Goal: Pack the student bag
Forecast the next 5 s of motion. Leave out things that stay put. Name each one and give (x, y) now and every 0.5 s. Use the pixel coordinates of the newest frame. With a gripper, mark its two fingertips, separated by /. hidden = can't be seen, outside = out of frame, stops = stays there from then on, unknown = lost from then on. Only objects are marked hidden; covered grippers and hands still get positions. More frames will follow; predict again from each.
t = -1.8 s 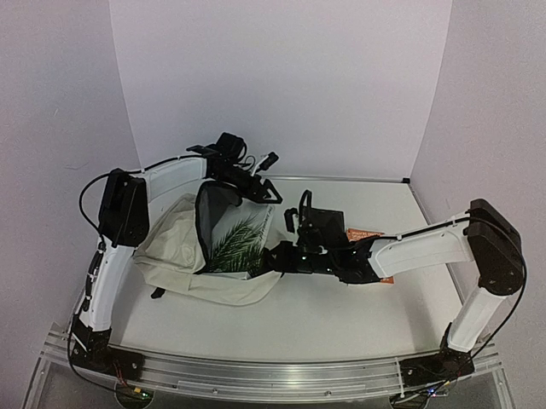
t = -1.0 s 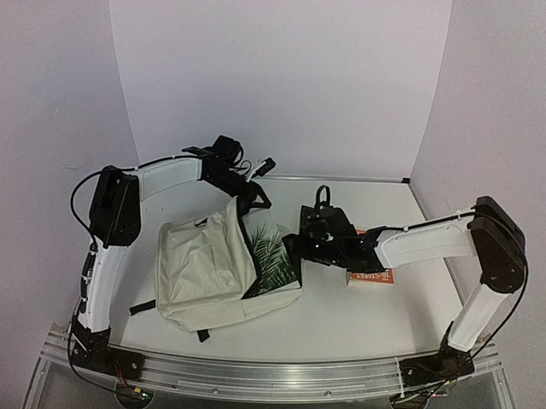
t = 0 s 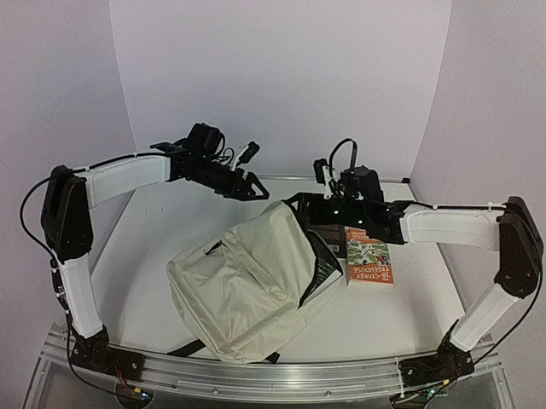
cream backpack: (251, 284) (249, 290) (248, 291) (248, 291) (248, 291) (246, 291) (240, 291) (231, 289) (223, 284) (217, 279) (212, 275)
white book with palm leaf cover: (290, 260) (288, 261) (288, 262) (288, 262) (288, 262) (285, 261) (277, 260) (270, 259) (272, 241) (277, 215) (283, 189)
left gripper: (269, 195)/(267, 199) (234, 197)/(217, 208) (233, 226)/(217, 244) (235, 243)/(220, 256) (229, 258)/(226, 261) (219, 260)/(217, 263) (206, 259)/(203, 262) (201, 245)/(199, 248) (202, 225)/(199, 227) (197, 211)/(195, 213) (193, 197)/(191, 199)
right gripper: (285, 201)/(288, 204) (235, 255)/(239, 259) (226, 271)/(230, 276) (224, 277)/(228, 281) (240, 261)/(260, 275) (275, 233)/(292, 243) (277, 246)/(288, 253) (278, 257)/(284, 261) (284, 241)/(290, 244) (293, 216)/(298, 220) (302, 192)/(307, 195)

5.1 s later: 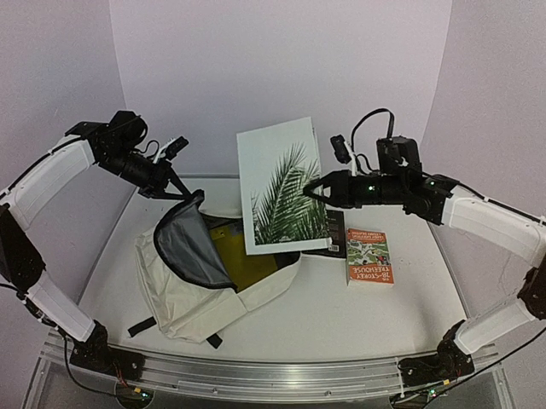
cream backpack: (212, 274) (213, 274) (214, 274) (214, 273) (211, 268) (209, 265) (209, 262) (210, 259) (210, 258) (209, 256) (207, 254)
white book with palm leaf cover: (283, 187) (274, 222) (264, 256) (255, 276) (245, 274) (241, 270) (242, 266) (245, 261) (244, 259) (244, 253) (241, 243)
left gripper: (193, 196)/(190, 199) (208, 197)/(205, 200) (223, 199)/(220, 201) (235, 200)/(232, 202) (243, 201)/(240, 203) (242, 208)/(239, 210) (238, 204)/(236, 207) (236, 195)/(234, 198) (234, 193)/(232, 196) (230, 191)/(228, 194) (226, 191)/(224, 193)
right gripper: (303, 190)/(307, 193) (290, 222)/(295, 225) (277, 254)/(282, 257) (267, 272)/(272, 275) (258, 270)/(263, 274) (256, 258)/(270, 268) (268, 248)/(288, 263) (280, 261)/(299, 280) (267, 272)/(283, 295) (255, 267)/(267, 284) (251, 252)/(260, 264)

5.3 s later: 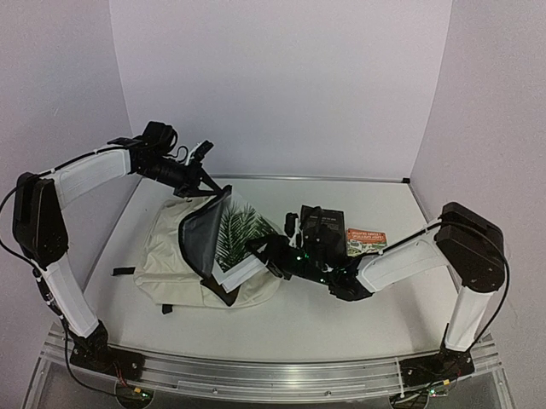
cream backpack: (206, 253) (208, 253) (209, 260) (212, 262) (215, 259) (215, 259) (215, 256) (213, 240) (210, 243) (206, 247) (206, 247)
white book with palm leaf cover: (236, 236) (247, 232) (241, 250) (233, 257) (229, 253) (229, 253) (231, 249) (243, 230) (224, 234) (203, 239) (204, 239)
mustard yellow notebook: hidden (225, 269) hidden hidden hidden hidden hidden hidden hidden (230, 258) (235, 259)
left gripper: (223, 191)/(220, 193) (212, 181)/(209, 183) (225, 189)/(222, 191) (241, 193)/(238, 195) (235, 195)/(224, 199) (213, 207)/(201, 212) (205, 213)/(204, 217) (196, 180)/(194, 184) (209, 188)/(207, 191) (224, 198)/(222, 200) (204, 195)/(202, 198)
right gripper: (246, 245)/(254, 256) (262, 237)/(270, 246) (259, 252)/(267, 260) (254, 258)/(262, 265) (249, 255)/(256, 263) (248, 255)/(256, 263) (250, 251)/(258, 259) (266, 231)/(274, 239) (241, 233)/(248, 241) (213, 238)/(220, 245) (224, 228)/(230, 242)

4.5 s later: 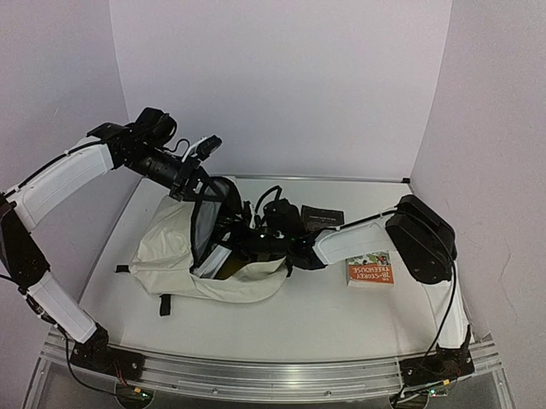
orange Treehouse book: (369, 256) (369, 256) (369, 256) (369, 256) (370, 257) (370, 257) (370, 257) (367, 250) (357, 230) (346, 209) (326, 198)
left gripper: (224, 198)/(222, 200) (203, 195)/(201, 198) (196, 195)/(195, 198) (192, 199)/(190, 202) (184, 200)/(180, 206) (174, 193)/(164, 204) (164, 186)/(148, 202) (173, 180)/(153, 199) (218, 179)/(200, 194) (262, 177)/(246, 190) (291, 177)/(276, 190)
right gripper: (213, 238)/(220, 245) (225, 227)/(230, 241) (231, 228)/(234, 243) (228, 230)/(231, 244) (237, 234)/(242, 246) (275, 247)/(284, 252) (314, 259)/(327, 258) (342, 258)/(355, 254) (346, 230)/(356, 229) (351, 202)/(356, 204) (335, 189)/(338, 192)

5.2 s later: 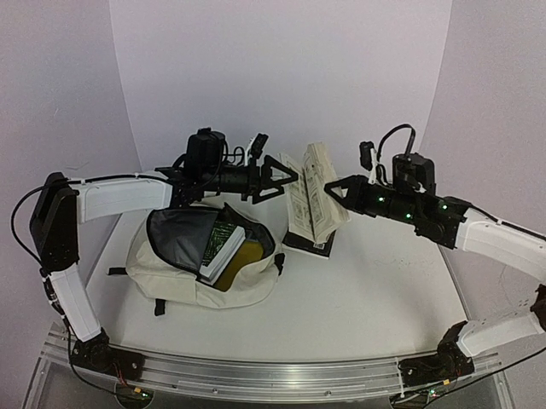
orange Treehouse book: (316, 195) (294, 210) (295, 217) (286, 216) (275, 206) (271, 203) (269, 216) (269, 249) (263, 254) (254, 254) (245, 253)
left gripper: (299, 177)/(284, 192) (299, 183)/(282, 201) (290, 192)/(282, 203) (274, 198)/(270, 202) (267, 189)/(263, 192) (256, 181)/(250, 185) (236, 176)/(220, 186) (191, 186)/(176, 191) (177, 202)/(166, 206) (179, 210)/(172, 213) (181, 216)/(178, 218)
right gripper: (324, 187)/(328, 190) (287, 206)/(291, 209) (272, 219)/(276, 222) (268, 201)/(276, 222) (295, 179)/(313, 193) (286, 197)/(296, 203) (278, 211)/(285, 216) (277, 243)/(284, 250) (268, 249)/(278, 257) (257, 249)/(266, 257) (245, 248)/(255, 257)

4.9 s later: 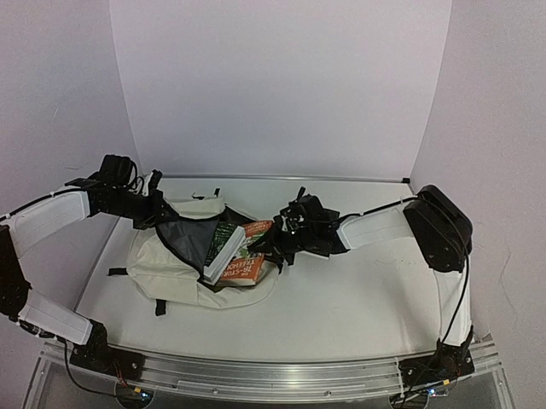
cream backpack: (202, 254) (201, 254) (201, 254) (200, 254) (198, 253) (196, 253) stops
white book with palm leaf cover: (207, 241) (207, 241) (207, 241) (205, 241) (203, 242) (200, 242) (198, 241) (195, 240) (195, 240) (190, 238) (193, 242)
orange Treehouse book: (247, 253) (237, 254) (240, 258) (234, 257) (229, 256) (224, 255) (222, 254) stops
left gripper: (180, 216)/(177, 219) (183, 214)/(181, 216) (183, 212)/(181, 215) (185, 213)/(182, 215) (186, 213)/(183, 215) (184, 213)/(181, 216) (176, 214)/(173, 216) (169, 214)/(166, 216) (166, 218)/(164, 221) (152, 219)/(150, 221) (156, 215)/(154, 218)
right gripper: (247, 248)/(257, 256) (237, 250)/(247, 257) (252, 240)/(264, 248) (246, 247)/(255, 253) (240, 253)/(247, 257) (237, 250)/(242, 256) (239, 235)/(244, 248) (239, 224)/(244, 244) (239, 240)/(244, 261) (265, 234)/(268, 238) (287, 218)/(289, 228)

